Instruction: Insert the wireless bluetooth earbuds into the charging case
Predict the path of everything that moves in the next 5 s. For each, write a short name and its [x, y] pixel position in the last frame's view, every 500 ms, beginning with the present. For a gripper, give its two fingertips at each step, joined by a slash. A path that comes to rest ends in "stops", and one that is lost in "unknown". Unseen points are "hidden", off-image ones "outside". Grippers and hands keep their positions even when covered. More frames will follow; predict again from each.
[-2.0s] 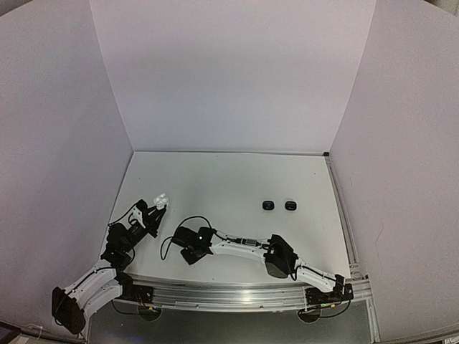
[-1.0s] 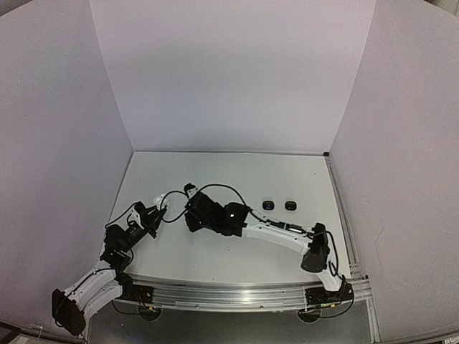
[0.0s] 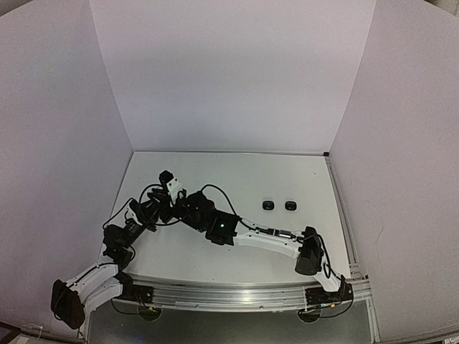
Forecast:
white charging case: hidden hidden hidden hidden [156, 193] [156, 193] [157, 194] [160, 196] [161, 197] stops
right gripper: [147, 195]/[148, 193] [148, 199]/[150, 196] [147, 195]/[149, 193] [148, 194]/[149, 192] [149, 195]/[151, 193] [152, 197]/[154, 195] [153, 199]/[156, 197] [156, 201]/[158, 199] stops

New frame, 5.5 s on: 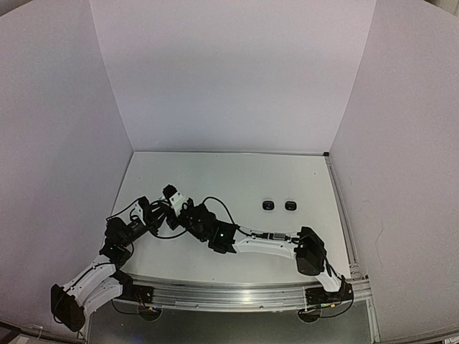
white charging case: [164, 199] [165, 200] [166, 201] [170, 201] [172, 206] [173, 209] stops
left gripper: [160, 202]/[168, 206] [161, 203]/[168, 207] [161, 203]/[169, 208] [164, 205]/[172, 209] [168, 208]/[175, 213] [169, 210]/[176, 215] stops
right gripper: [159, 203]/[161, 201] [159, 203]/[161, 201] [158, 204]/[160, 202] [158, 204]/[160, 202] [164, 203]/[171, 194] [166, 207]/[172, 199] [166, 209]/[171, 201] [166, 208]/[171, 200] [167, 208]/[171, 202] stops

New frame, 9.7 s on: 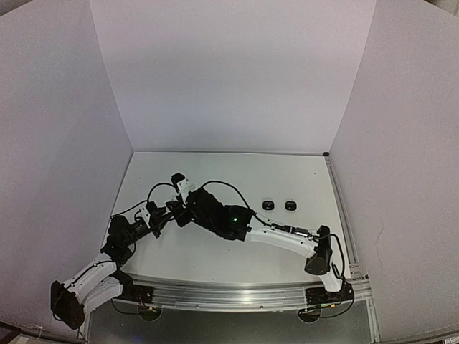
white charging case: [171, 205] [174, 209] [175, 212] [176, 214] [177, 217] [178, 218] [182, 213] [182, 212] [180, 212] [210, 204] [235, 199]
left gripper: [167, 207]/[175, 211] [169, 211]/[178, 215] [171, 212]/[179, 218] [172, 214]/[179, 219] [174, 215]/[180, 221] [177, 215]/[181, 222] [178, 213]/[184, 219] [177, 213]/[184, 219] [177, 212]/[183, 219] [174, 208]/[182, 217] [171, 204]/[182, 215]
right gripper: [165, 204]/[167, 202] [171, 201]/[173, 198] [171, 206]/[173, 204] [172, 207]/[173, 204] [173, 208]/[175, 205] [178, 214]/[180, 210] [183, 218]/[187, 212] [182, 219]/[185, 214] [180, 217]/[183, 212] [209, 207]/[211, 202] [234, 201]/[234, 197]

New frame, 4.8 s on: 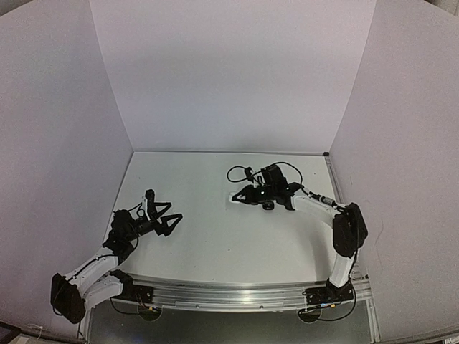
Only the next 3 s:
white charging case: [235, 198] [237, 201] [239, 204] stops
left gripper: [171, 204]/[182, 215] [171, 204]/[182, 214] [170, 204]/[182, 214] [170, 204]/[182, 214] [170, 204]/[183, 214] [171, 204]/[183, 214] [147, 199]/[155, 197]
right gripper: [232, 200]/[234, 196] [235, 203]/[235, 200] [238, 205]/[236, 203] [241, 207]/[236, 205] [245, 207]/[237, 204] [251, 204]/[235, 202] [276, 193]/[270, 185]

